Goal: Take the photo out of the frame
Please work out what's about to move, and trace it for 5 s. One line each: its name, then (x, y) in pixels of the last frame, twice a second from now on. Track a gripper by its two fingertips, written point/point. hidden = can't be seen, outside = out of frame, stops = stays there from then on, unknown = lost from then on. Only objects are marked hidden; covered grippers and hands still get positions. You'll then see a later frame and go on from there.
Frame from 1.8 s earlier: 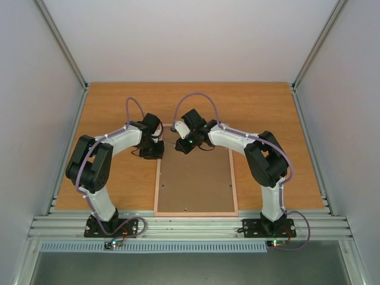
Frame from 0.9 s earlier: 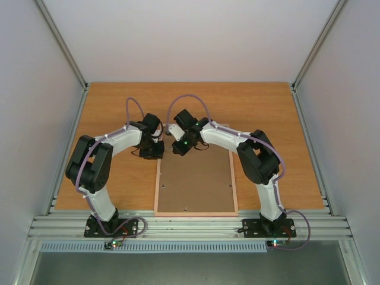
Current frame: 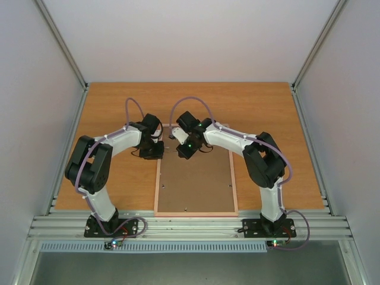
small screwdriver: (178, 152) (187, 146) (202, 140) (210, 132) (212, 131) (211, 131) (210, 131) (209, 131) (208, 132) (208, 133) (212, 130)
robot's left gripper: (161, 159)/(163, 158) (157, 158)/(164, 157) (157, 143)/(167, 141) (159, 141)/(168, 139) (161, 142)/(165, 141) stops
robot's right gripper: (180, 157)/(181, 155) (189, 151)/(190, 149) (202, 145)/(204, 143) (211, 138)/(213, 136) (213, 137)/(215, 136) (212, 137)/(214, 136) (210, 137)/(213, 136) (209, 137)/(211, 136) (208, 137)/(210, 136) (206, 138)/(208, 137) (211, 134)/(213, 132)

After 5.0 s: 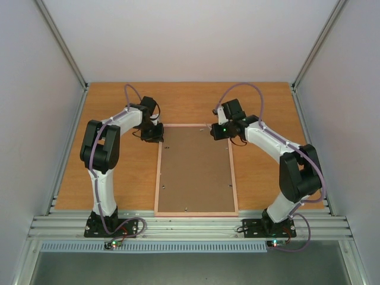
pink wooden picture frame: (195, 169) (194, 161) (193, 157) (193, 157) (193, 157) (194, 157) (194, 157) (193, 155) (188, 147) (184, 142) (183, 141)
small screwdriver: (212, 129) (219, 136) (223, 141) (224, 144) (219, 149) (214, 153) (214, 153) (214, 152) (217, 152) stops
robot's left gripper: (161, 142)/(164, 141) (158, 137)/(160, 136) (155, 128)/(164, 126) (150, 153)/(161, 151) (158, 159)/(164, 158) (158, 142)/(162, 141) (153, 150)/(162, 148) (157, 159)/(161, 159) (155, 143)/(157, 143) (143, 134)/(153, 134) (134, 167)/(145, 161)
robot's right gripper: (211, 134)/(213, 133) (220, 142)/(222, 141) (225, 148)/(227, 146) (224, 151)/(226, 149) (219, 154)/(221, 153) (213, 159)/(215, 157) (213, 159)/(215, 157) (214, 159)/(216, 158) (217, 157)/(219, 155) (218, 156)/(220, 154) (218, 159)/(220, 157)

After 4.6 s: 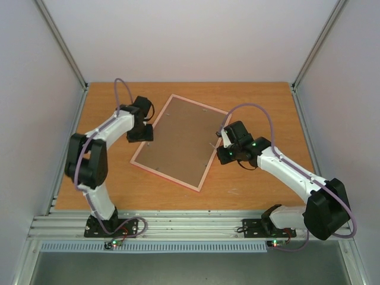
pink wooden picture frame: (183, 141) (183, 141) (184, 141) (190, 145) (201, 151) (206, 159) (208, 165) stops
small screwdriver: (218, 150) (218, 152) (218, 154) (218, 155) (217, 155) (212, 155) (200, 155) (187, 153) (179, 155) (176, 156) (175, 156)
robot's left gripper: (139, 140)/(151, 140) (135, 171)/(146, 164) (142, 170)/(147, 164) (144, 165)/(147, 163) (154, 147)/(156, 146) (161, 139)/(164, 139) (164, 141)/(170, 140) (157, 147)/(166, 146) (154, 165)/(163, 163) (159, 167)/(164, 166) (161, 167)/(164, 166)
robot's right gripper: (218, 156)/(220, 154) (218, 159)/(220, 157) (218, 161)/(220, 159) (218, 161)/(220, 159) (217, 161)/(219, 159) (215, 162)/(216, 160) (202, 160)/(203, 158) (188, 158)/(190, 156) (179, 160)/(180, 158) (177, 161)/(178, 159) (176, 162)/(177, 160)

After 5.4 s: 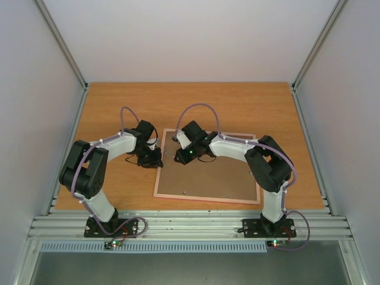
pink wooden picture frame: (208, 166) (208, 166) (208, 165) (206, 160) (203, 152) (200, 144) (199, 142) (199, 142) (204, 149) (196, 152) (192, 157)
small screwdriver: (175, 156) (175, 155) (179, 152) (188, 144) (194, 146) (200, 147) (202, 148) stops
robot's left gripper: (161, 167)/(164, 166) (161, 167)/(163, 166) (161, 167)/(163, 166) (158, 158)/(161, 158) (152, 138)/(158, 138) (142, 143)/(156, 140) (144, 168)/(155, 159) (152, 167)/(160, 159) (152, 161)/(155, 158) (148, 135)/(150, 134) (152, 129)/(154, 129)
robot's right gripper: (176, 161)/(177, 159) (176, 159)/(178, 157) (179, 158)/(181, 156) (191, 149)/(192, 147) (199, 152)/(201, 150) (201, 152)/(203, 150) (203, 154)/(205, 152) stops

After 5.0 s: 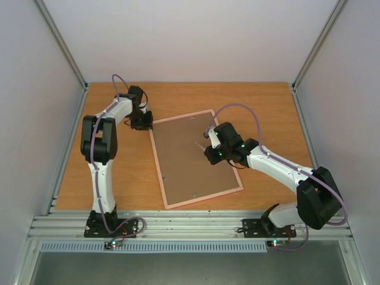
pink wooden picture frame: (192, 157) (195, 167) (197, 168) stops
small screwdriver: (204, 149) (204, 149) (203, 149) (195, 157) (179, 173) (179, 179) (179, 186) (178, 182) stops
robot's left gripper: (151, 129)/(154, 128) (160, 131)/(162, 131) (157, 133)/(165, 132) (154, 155)/(163, 152) (160, 164)/(166, 163) (162, 164)/(165, 163) stops
robot's right gripper: (206, 155)/(207, 152) (205, 155)/(207, 153) (205, 155)/(207, 153) (196, 162)/(197, 160) (181, 178)/(182, 175) (180, 187)/(180, 185) (182, 190)/(182, 188) (180, 186)/(180, 184) (181, 185)/(181, 182) (181, 189)/(181, 186) (181, 188)/(181, 186)

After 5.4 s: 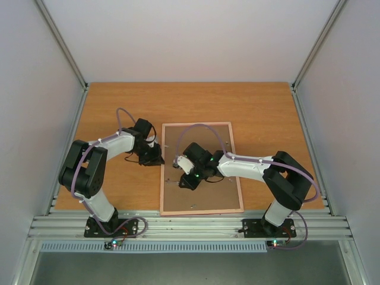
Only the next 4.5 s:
small screwdriver: (179, 182) (180, 176) (178, 159) (177, 154) (177, 151) (177, 149) (183, 146) (214, 132) (246, 125) (265, 126)
robot's left gripper: (163, 164)/(165, 163) (163, 164)/(165, 163) (163, 164)/(165, 163) (163, 164)/(165, 163) (163, 164)/(165, 163) (163, 164)/(165, 163) (163, 164)/(165, 163) (158, 160)/(167, 157) (150, 148)/(162, 146) (146, 153)/(157, 151)
robot's right gripper: (181, 187)/(182, 184) (182, 182)/(183, 179) (180, 164)/(181, 162) (179, 158)/(180, 156) (179, 155)/(180, 153) (178, 154)/(180, 152) (181, 151)/(182, 149) (214, 136)/(216, 135) (246, 127)/(248, 126) (266, 129)/(269, 128)

